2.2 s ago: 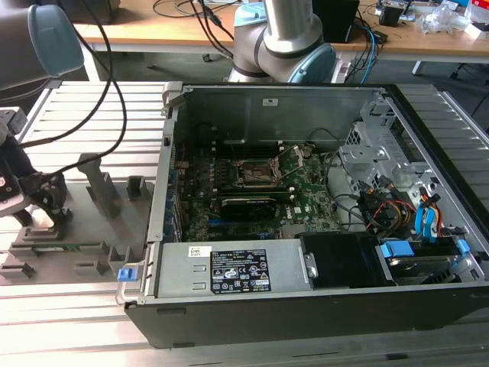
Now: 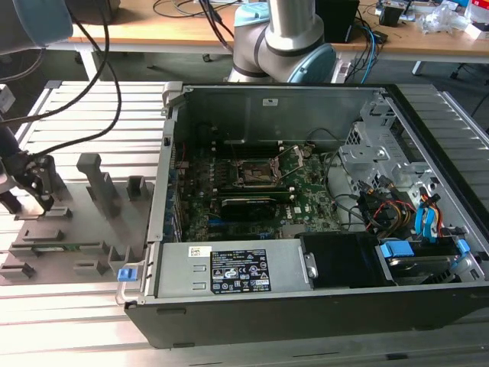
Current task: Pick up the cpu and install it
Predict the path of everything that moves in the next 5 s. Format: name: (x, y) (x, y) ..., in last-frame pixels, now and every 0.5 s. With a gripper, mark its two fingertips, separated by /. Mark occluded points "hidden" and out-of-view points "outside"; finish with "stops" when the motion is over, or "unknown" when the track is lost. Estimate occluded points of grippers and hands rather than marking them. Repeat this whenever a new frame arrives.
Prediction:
square silver CPU chip: (31, 208) (27, 203) (23, 200) (19, 195) (14, 189) (10, 184) (7, 179) (3, 174) hidden hidden hidden
gripper: (48, 216)/(19, 218) (44, 211)/(15, 214) (42, 208)/(13, 211) (38, 203)/(8, 205) (34, 198)/(3, 200) (31, 194)/outside (27, 190)/outside (23, 183)/outside (18, 178)/outside (12, 169)/outside (5, 160)/outside

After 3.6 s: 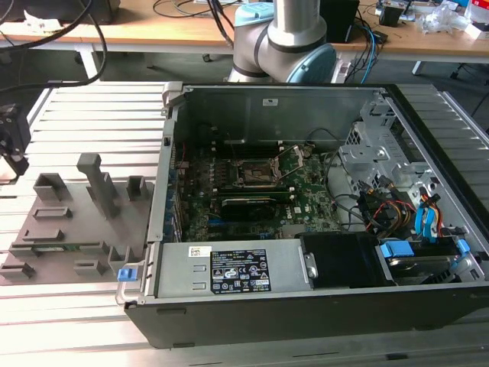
square silver CPU chip: (2, 173) hidden hidden hidden hidden hidden hidden hidden hidden hidden (11, 119)
gripper: (22, 183)/outside (17, 176)/outside (11, 168)/outside (3, 158)/outside outside outside outside outside outside (13, 132)/outside (30, 132)/outside

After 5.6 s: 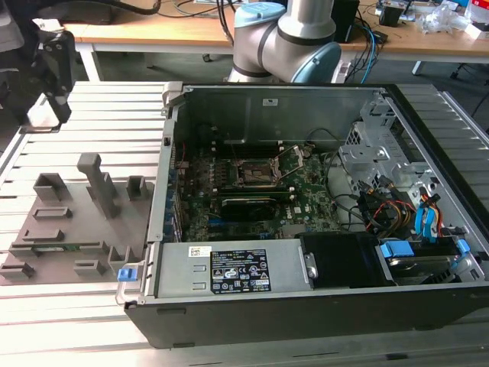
square silver CPU chip: (43, 119) (58, 119) (75, 119) (94, 119) (109, 119) (123, 119) (138, 119) (154, 119) (173, 119) (190, 119) (205, 120)
gripper: (57, 132)/(19, 134) (80, 132)/(42, 134) (95, 132)/(59, 134) (111, 132)/(74, 134) (128, 132)/(91, 134) (143, 132)/(108, 134) (158, 132)/(123, 134) (172, 132)/(137, 134) (187, 132)/(152, 134) (205, 132)/(171, 134) (221, 132)/(187, 134)

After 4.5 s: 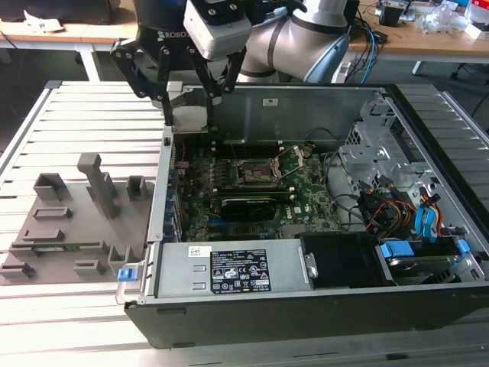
square silver CPU chip: (190, 119) (205, 120) (220, 120) (235, 120) (250, 120) (264, 120) (278, 120) (288, 120) stops
gripper: (205, 132)/(171, 134) (221, 132)/(187, 134) (233, 132)/(199, 134) (248, 132)/(214, 134) (265, 132)/(232, 134) (279, 132)/(246, 134) (291, 132)/(258, 134) (302, 132)/(269, 134) stops

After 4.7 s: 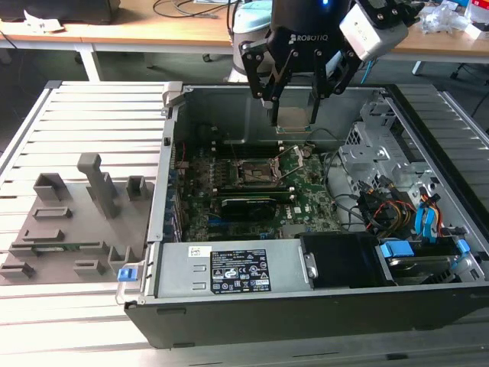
square silver CPU chip: (293, 120) (289, 115) (286, 110) (284, 108) (281, 108) (279, 107) (277, 106) (274, 111) (273, 114) (271, 118) (270, 120)
gripper: (305, 132)/(272, 134) (304, 134)/(272, 136) (298, 126)/(268, 128) (295, 116)/(266, 118) (293, 114)/(264, 115) (290, 111)/(263, 113) (287, 117)/(260, 119) (285, 121)/(258, 123) (283, 125)/(256, 126) (281, 127)/(255, 129) (281, 131)/(255, 132)

